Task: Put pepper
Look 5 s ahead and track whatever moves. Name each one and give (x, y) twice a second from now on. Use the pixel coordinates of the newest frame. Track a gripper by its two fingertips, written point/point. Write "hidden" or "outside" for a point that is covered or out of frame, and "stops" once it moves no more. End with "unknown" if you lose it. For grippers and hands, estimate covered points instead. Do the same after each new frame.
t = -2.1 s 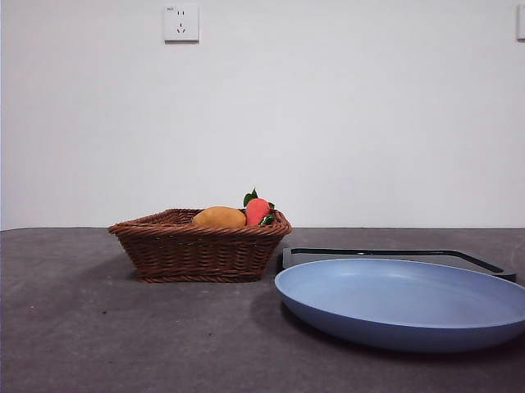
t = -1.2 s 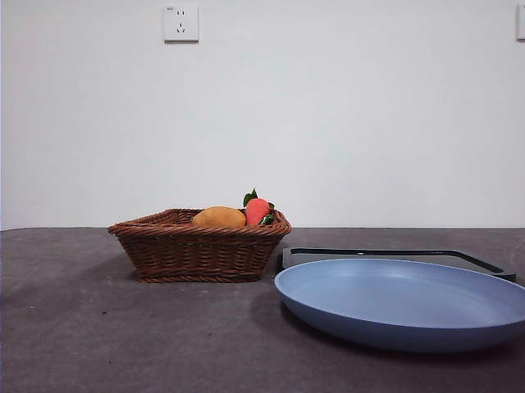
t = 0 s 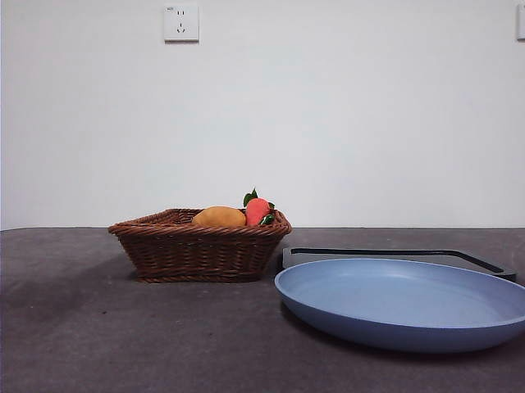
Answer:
blue plate: (404, 305) (404, 305) (404, 305) (404, 305) (403, 303) (408, 261) (432, 157) (453, 102) (456, 98) (455, 97) (443, 115)
long green pepper: (210, 243) (210, 243) (210, 243) (210, 243) (210, 243) (210, 243) (210, 243) (210, 243) (210, 243) (208, 242) (209, 168)
left gripper: outside outside outside outside outside outside (128, 100)/(159, 75) (191, 198)/(218, 195) (200, 246)/(218, 247) (203, 251)/(213, 253) (210, 175)/(222, 177)
right gripper: outside outside (477, 190)/(522, 212) (469, 266)/(513, 286) (475, 289)/(503, 302) (493, 244)/(504, 253) (509, 166)/(519, 176) outside outside outside outside

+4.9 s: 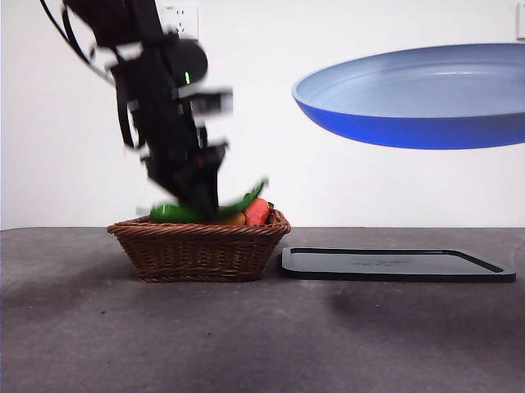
blue plate: (455, 97) (397, 184) (379, 182) (377, 182) (386, 186) (395, 202) (386, 192) (377, 247) stops
long green pepper: (203, 208) (233, 19) (321, 125) (339, 158) (358, 164) (390, 180) (373, 181) (359, 244) stops
left gripper: (202, 217)/(213, 219) (244, 19)/(259, 17) (324, 134)/(343, 132) (335, 155)/(358, 149) (338, 130)/(366, 110) outside outside outside outside outside outside
right gripper: outside (484, 173)/(493, 179) (465, 179)/(473, 184) (464, 178)/(472, 183) (477, 181)/(485, 187) (489, 190)/(496, 195) (459, 188)/(465, 196) (441, 247)/(452, 252) (439, 237)/(462, 251) (456, 108)/(482, 122) outside

